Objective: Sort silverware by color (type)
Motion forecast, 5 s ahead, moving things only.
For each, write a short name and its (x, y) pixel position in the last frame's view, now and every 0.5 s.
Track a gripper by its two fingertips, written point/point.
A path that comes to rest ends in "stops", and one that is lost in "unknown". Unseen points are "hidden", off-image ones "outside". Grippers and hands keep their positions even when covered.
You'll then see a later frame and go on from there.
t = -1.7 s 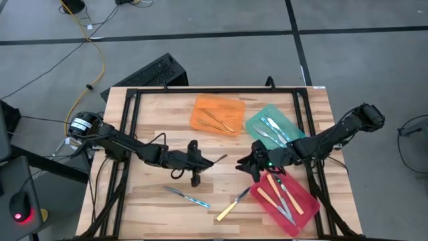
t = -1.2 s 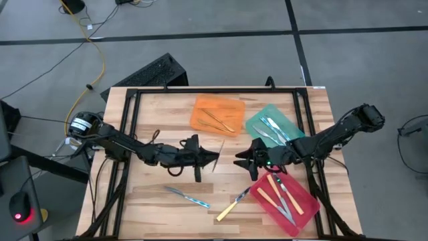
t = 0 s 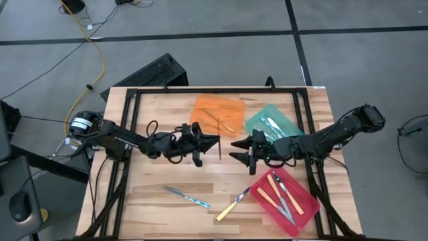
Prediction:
gold knife: (219, 139) (220, 135) (224, 135) (227, 135) (231, 136) (237, 137) (238, 137) (238, 130) (233, 120) (225, 113) (214, 105)
robot's left gripper: (220, 138)/(220, 138) (221, 134)/(221, 134) (222, 132)/(222, 132) (227, 133)/(227, 133) (231, 135)/(231, 135) (238, 138)/(238, 138) (238, 141)/(238, 141) (230, 142)/(231, 146) (219, 147)/(220, 152) (210, 145)/(211, 152) (192, 145)/(192, 150)
robot's right gripper: (229, 153)/(231, 144) (226, 143)/(228, 134) (226, 140)/(228, 132) (226, 142)/(228, 134) (226, 145)/(229, 136) (228, 146)/(228, 142) (230, 150)/(231, 149) (230, 140)/(230, 139) (231, 128)/(231, 127) (218, 121)/(218, 120) (213, 109)/(214, 108)

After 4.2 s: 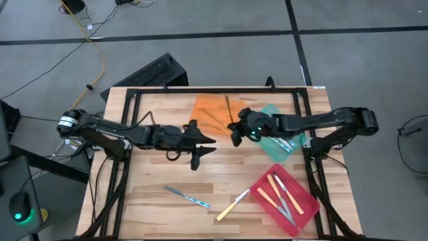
gold knife: (231, 117) (220, 110) (210, 102) (214, 110) (217, 115) (219, 118) stops
robot's left gripper: (216, 143)/(217, 149) (204, 147)/(204, 153) (188, 141)/(187, 146) (194, 124)/(193, 127) (186, 111)/(187, 113) (187, 110)/(188, 113) (180, 111)/(179, 114) (170, 112)/(169, 113) (171, 117)/(170, 118) (185, 132)/(185, 135) (187, 131)/(187, 135)
robot's right gripper: (228, 127)/(228, 126) (215, 113)/(215, 112) (212, 112)/(213, 111) (217, 117)/(218, 117) (224, 116)/(224, 116) (224, 120)/(224, 120) (225, 122)/(225, 122) (225, 122)/(227, 121) (221, 121)/(223, 117) (210, 104)/(214, 97) (238, 89)/(241, 81)

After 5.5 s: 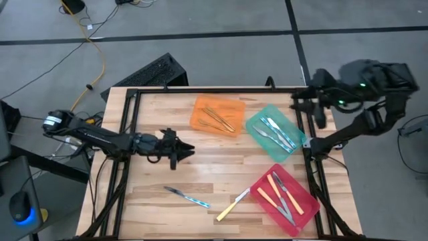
robot's left gripper: (194, 148)/(195, 152) (217, 156)/(217, 162) (229, 157)/(229, 164) (208, 178)/(207, 186) (205, 202)/(202, 208) (206, 210)/(204, 216) (199, 205)/(197, 211) (197, 201)/(194, 207) (195, 195)/(191, 203) (196, 194)/(193, 201) (200, 201)/(196, 208)
robot's right gripper: (288, 107)/(289, 98) (298, 127)/(298, 118) (289, 152)/(289, 143) (277, 170)/(276, 160) (274, 173)/(273, 163) (272, 170)/(271, 161) (267, 161)/(268, 153) (264, 153)/(265, 145) stops

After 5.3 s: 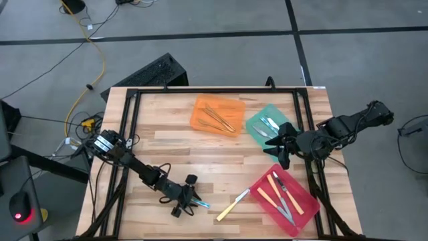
knife with blue patterned handle: (187, 197) (188, 198) (189, 199) (197, 197) (213, 190) (213, 166) (210, 155) (217, 148) (223, 142) (226, 138) (227, 134)
robot's left gripper: (199, 201)/(196, 206) (199, 201)/(199, 202) (200, 200)/(200, 201) (205, 198)/(205, 199) (225, 190)/(225, 190) (223, 162)/(223, 163) (213, 152)/(213, 153) (223, 145)/(224, 146) (228, 138)/(228, 140) (231, 135)/(231, 136) (232, 131)/(232, 132)
robot's right gripper: (263, 151)/(265, 144) (263, 151)/(265, 144) (261, 149)/(264, 142) (256, 147)/(259, 140) (247, 164)/(250, 156) (239, 158)/(242, 149) (236, 149)/(236, 139) (236, 143)/(237, 131) (234, 144)/(234, 126) (232, 136)/(232, 119) (230, 133)/(230, 118)

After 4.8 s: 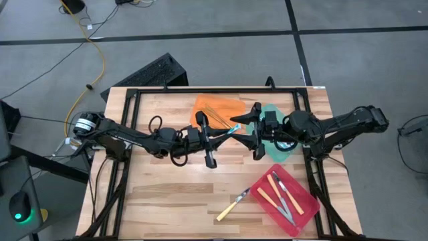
knife with blue patterned handle: (227, 135) (227, 133) (227, 133) (225, 128) (227, 118) (235, 103) (245, 96) (263, 101) (272, 112) (273, 120) (275, 127)
robot's left gripper: (231, 132)/(232, 133) (232, 131)/(233, 132) (232, 128)/(233, 132) (224, 121)/(229, 131) (217, 129)/(222, 138) (210, 139)/(215, 147) (205, 147)/(209, 155) (203, 147)/(207, 155) (202, 147)/(207, 155) (199, 148)/(204, 156) (198, 146)/(203, 153)
robot's right gripper: (230, 134)/(230, 119) (230, 129)/(230, 121) (229, 127)/(229, 125) (229, 119)/(229, 117) (228, 105)/(229, 103) (234, 89)/(235, 88) (242, 84)/(243, 82) (254, 84)/(256, 83) (257, 98)/(258, 97) (256, 112)/(257, 111) (260, 119)/(261, 118)

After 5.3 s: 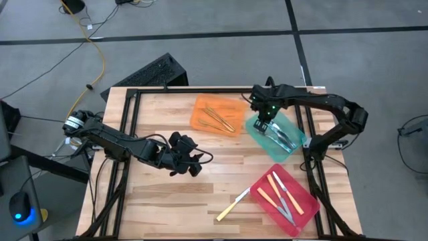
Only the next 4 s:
robot's left gripper: (198, 146)/(203, 153) (198, 146)/(203, 153) (198, 145)/(203, 153) (198, 145)/(203, 153) (198, 145)/(203, 153) (201, 145)/(206, 153) (207, 148)/(211, 156) stops
robot's right gripper: (262, 122)/(262, 120) (260, 124)/(261, 122) (254, 122)/(255, 120) (253, 122)/(255, 120) (253, 122)/(256, 116) (250, 113)/(252, 106) (247, 160)/(245, 150) (237, 192)/(233, 183) (240, 201)/(235, 192)

